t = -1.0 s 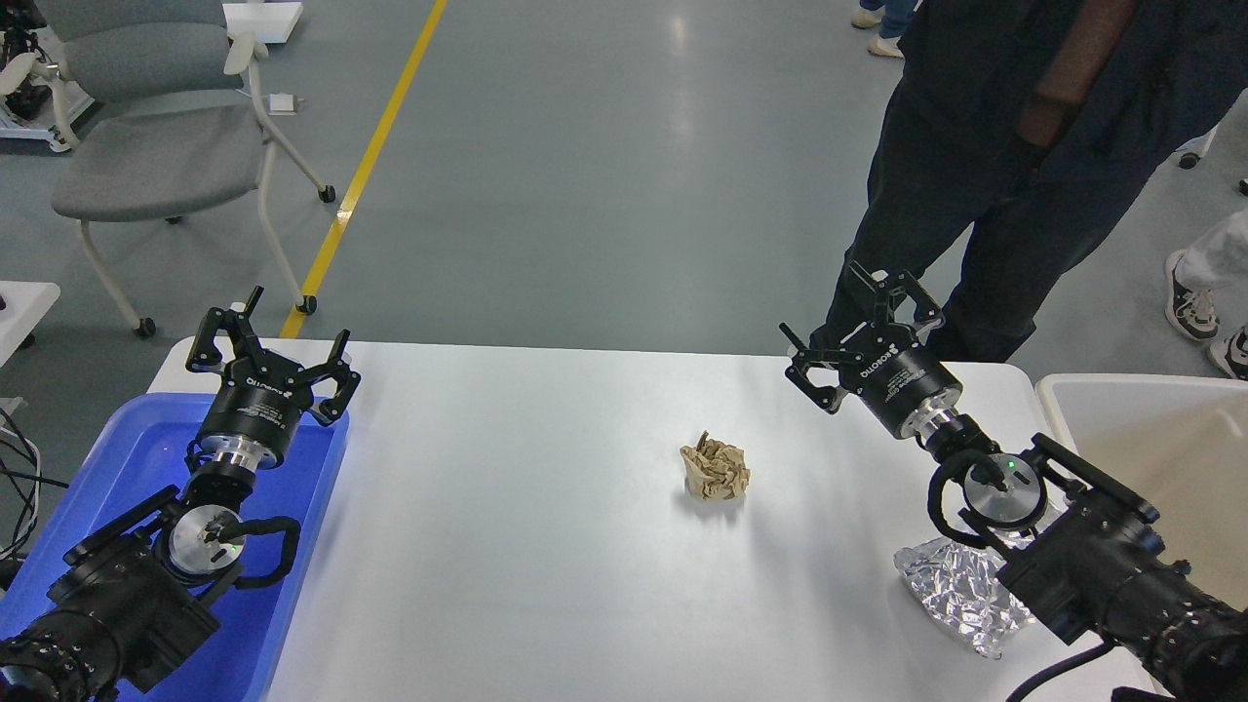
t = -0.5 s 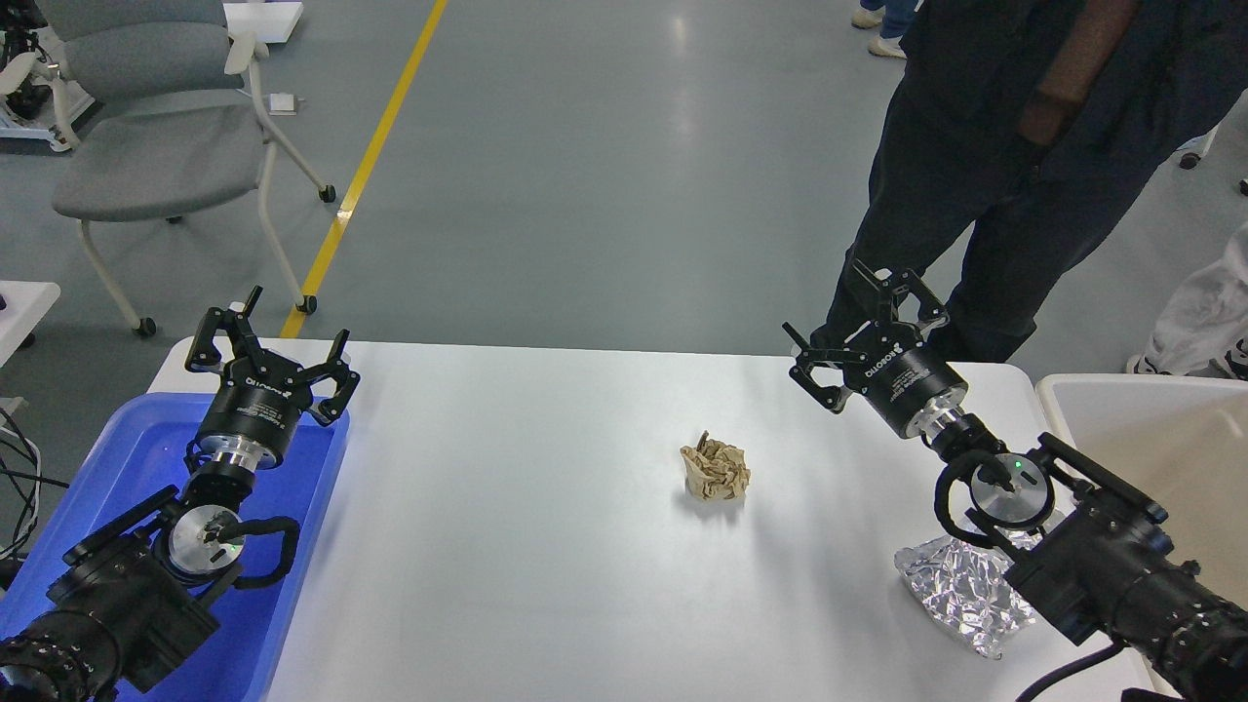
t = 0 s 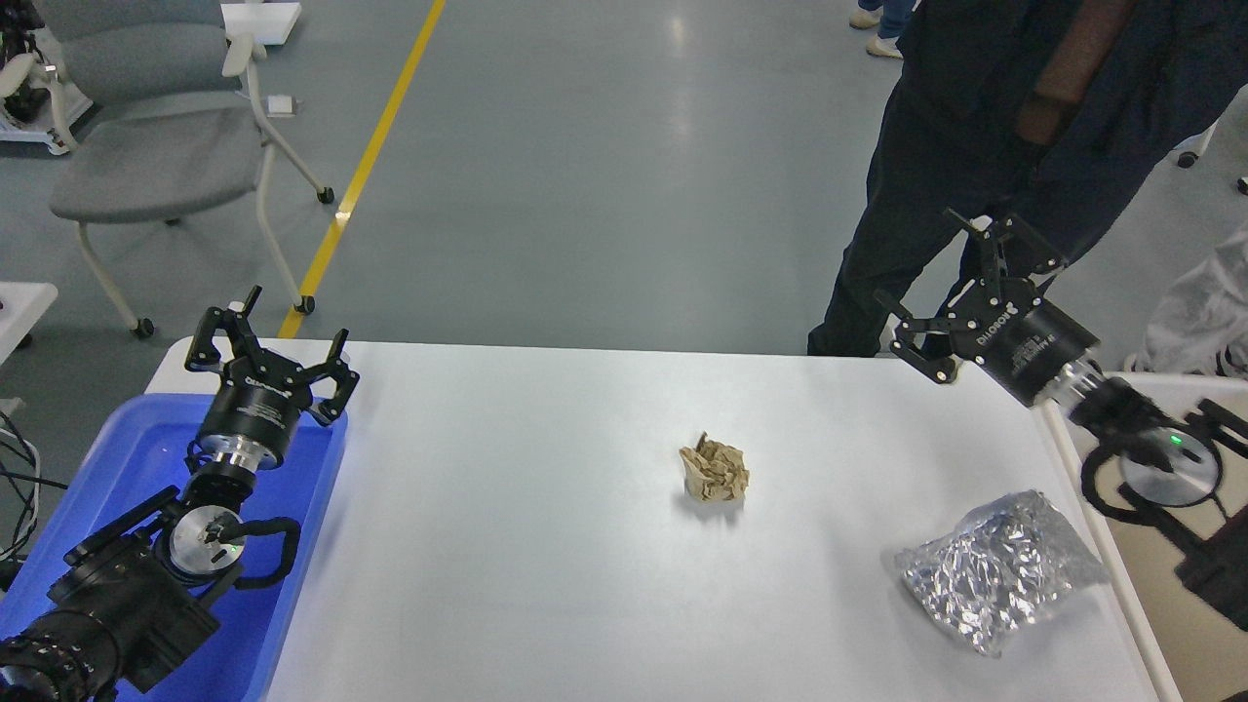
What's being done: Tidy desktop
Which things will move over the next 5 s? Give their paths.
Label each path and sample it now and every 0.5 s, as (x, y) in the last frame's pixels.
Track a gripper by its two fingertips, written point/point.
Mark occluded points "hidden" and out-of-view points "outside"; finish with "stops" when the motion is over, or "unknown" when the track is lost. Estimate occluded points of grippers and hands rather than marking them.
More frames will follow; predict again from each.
crumpled silver foil bag: (996, 571) (996, 571) (996, 571) (996, 571) (996, 571) (996, 571) (992, 572) (984, 570) (984, 542) (1008, 495) (1093, 404)
robot's right gripper: (947, 210)/(881, 279) (954, 246)/(936, 326) (933, 368)/(982, 393) (991, 479)/(1056, 455) (1014, 504)/(1078, 475) (1002, 517)/(1065, 492) (994, 522)/(1043, 502) (1029, 527)/(1029, 527) (1035, 512)/(1035, 512) (1050, 481)/(1050, 481) (1140, 399)/(1140, 399)

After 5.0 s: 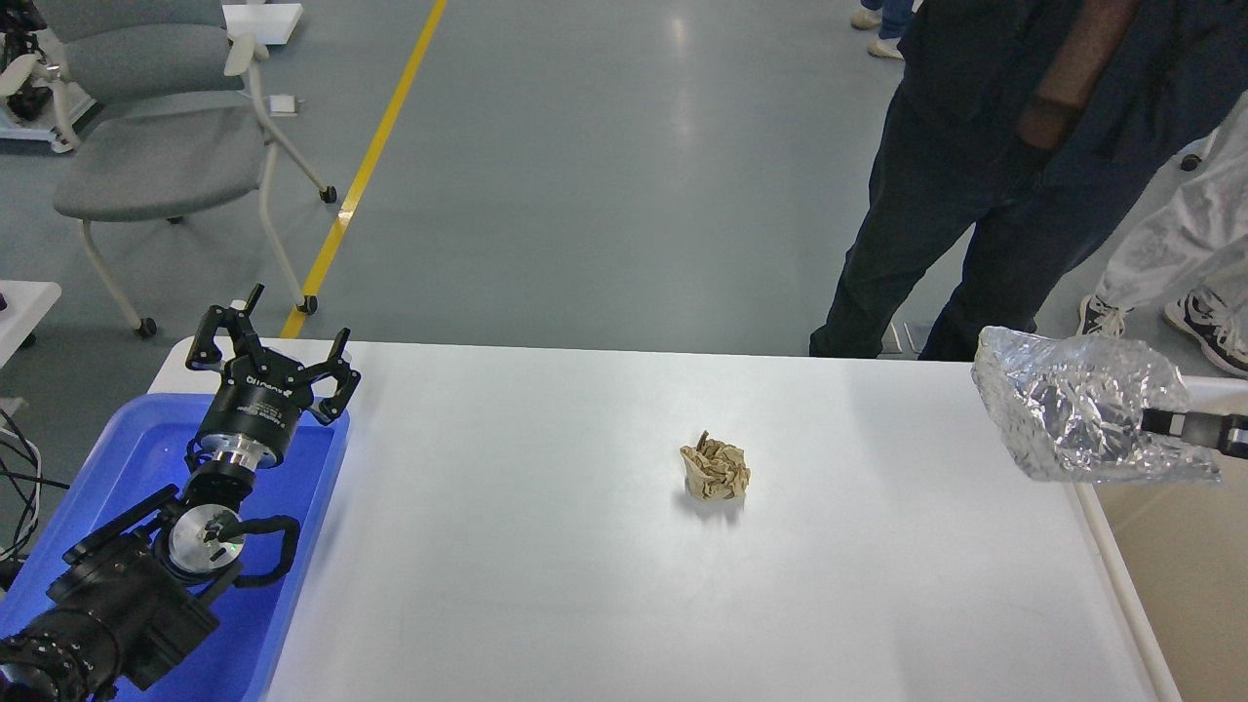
crumpled silver foil bag: (1088, 406) (1188, 361) (1240, 273) hidden hidden (1213, 530) hidden hidden hidden hidden hidden
robot's right gripper: (1135, 402)/(1135, 402) outside outside outside outside outside outside outside/(1220, 353) (1117, 207)/(1046, 276) (978, 212)/(903, 270) (879, 257)/(806, 300)

